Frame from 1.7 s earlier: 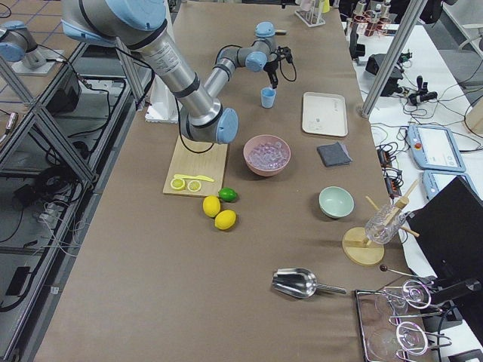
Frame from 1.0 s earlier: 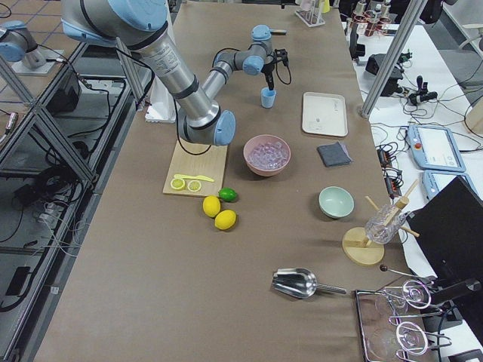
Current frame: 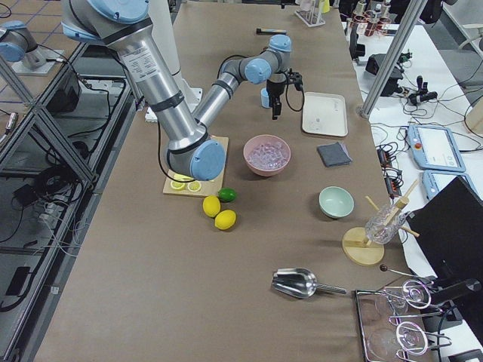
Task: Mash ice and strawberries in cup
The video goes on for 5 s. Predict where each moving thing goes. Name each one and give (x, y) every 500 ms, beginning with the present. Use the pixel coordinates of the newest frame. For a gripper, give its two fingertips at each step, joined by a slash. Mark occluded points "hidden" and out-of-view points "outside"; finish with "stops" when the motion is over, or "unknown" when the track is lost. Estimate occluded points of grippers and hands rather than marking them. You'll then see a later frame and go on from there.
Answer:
robot's right gripper: (271, 106)/(274, 118) (269, 132)/(272, 143) (267, 144)/(273, 154) (268, 145)/(274, 156) (262, 147)/(266, 157) (257, 148)/(261, 158) (257, 145)/(261, 155) (260, 145)/(265, 156) (261, 147)/(266, 157) (261, 147)/(266, 157) (257, 152)/(263, 162)

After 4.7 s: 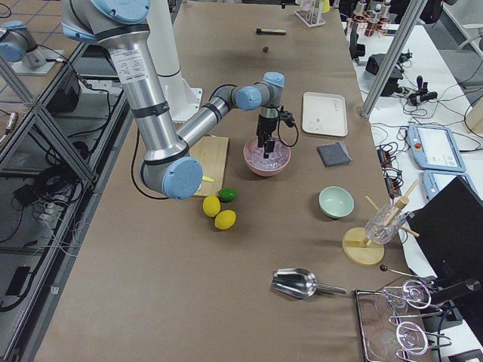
robot's right gripper: (259, 149)/(265, 160) (255, 153)/(261, 163) (254, 155)/(259, 163) (254, 156)/(258, 163) (254, 156)/(258, 163) (252, 158)/(257, 164) (252, 161)/(257, 165) stops

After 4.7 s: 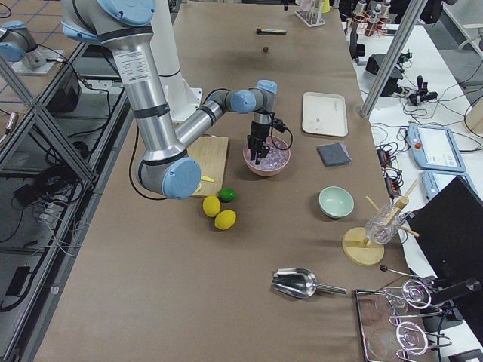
clear ice cube: (257, 161) (257, 161) (260, 157) (263, 148) (267, 133) (272, 115) (276, 98) (276, 90) (274, 88) (272, 87) hidden
robot's right gripper: (253, 161)/(257, 165) (254, 162)/(257, 164) (258, 158)/(260, 160) (261, 146)/(263, 148) (264, 130)/(266, 133) (265, 102)/(267, 104) (274, 90)/(275, 93) (274, 85)/(275, 88) (270, 84)/(272, 87) (267, 80)/(273, 89) (271, 85)/(279, 97)

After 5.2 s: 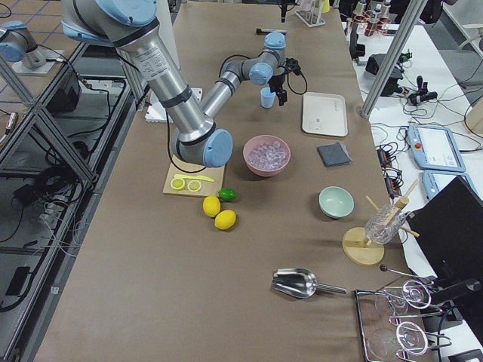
red strawberry: hidden hidden (266, 49) (266, 49) (266, 49) (266, 49) (270, 48) (273, 48) (276, 51) (275, 62) (274, 74)
robot's left gripper: (283, 15)/(282, 21) (277, 33)/(275, 39) (268, 42)/(265, 47) (265, 45)/(262, 51) (265, 48)/(262, 51) (265, 49)/(263, 51) (267, 49)/(265, 51) (272, 47)/(270, 49) (276, 49)/(274, 51) (272, 58)/(269, 60) (273, 71)/(270, 73)
robot's right gripper: (273, 93)/(281, 105) (279, 113)/(289, 127) (283, 120)/(293, 134) (283, 125)/(293, 139) (289, 152)/(303, 166) (290, 192)/(307, 210) (280, 217)/(294, 239) (272, 231)/(284, 255) (272, 240)/(283, 266) (274, 243)/(285, 268) (276, 242)/(287, 268)

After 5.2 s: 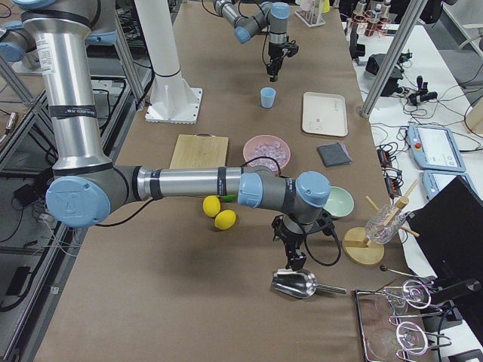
red strawberry: (273, 79) (270, 83) (268, 88) hidden hidden hidden hidden hidden hidden hidden hidden
robot's left gripper: (274, 79)/(272, 81) (271, 86)/(268, 88) (271, 89)/(267, 92) (276, 81)/(270, 87) (283, 65)/(278, 70) (288, 43)/(283, 49) (290, 26)/(288, 33) (288, 20)/(287, 27) (293, 15)/(291, 23) (295, 11)/(292, 20) (295, 7)/(292, 18)
robot's right gripper: (276, 242)/(288, 267) (277, 241)/(289, 266) (278, 240)/(290, 265) (278, 240)/(291, 265) (279, 239)/(292, 264) (280, 236)/(293, 261) (280, 234)/(293, 259) (281, 234)/(294, 258) (284, 231)/(298, 255) (288, 226)/(302, 250) (290, 225)/(304, 248)

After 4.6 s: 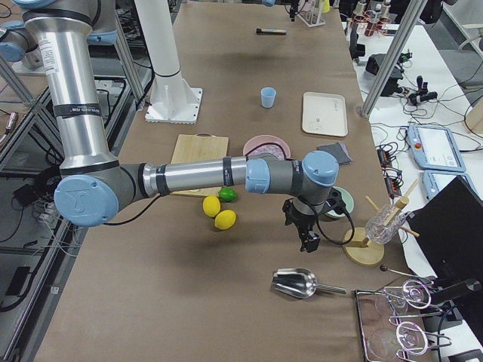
steel muddler with black tip: (271, 32) (271, 32) (271, 32) (271, 32) (271, 32) (271, 32) (271, 32) (273, 32) (278, 31) (293, 34) (304, 41)
robot's left gripper: (295, 11)/(292, 20) (295, 7)/(292, 17) (288, 12)/(288, 21) (285, 19)/(286, 26) (284, 24)/(284, 31) (283, 27)/(283, 32) (281, 30)/(281, 34) (279, 32)/(279, 35) (285, 32)/(284, 34) (306, 31)/(305, 33) (318, 39)/(317, 40)
robot's right gripper: (288, 226)/(303, 250) (289, 225)/(304, 249) (287, 227)/(301, 250) (288, 225)/(302, 249) (289, 223)/(304, 247) (292, 221)/(307, 244) (293, 220)/(308, 243) (292, 220)/(307, 243) (291, 221)/(306, 244) (289, 216)/(304, 239) (285, 202)/(299, 225)

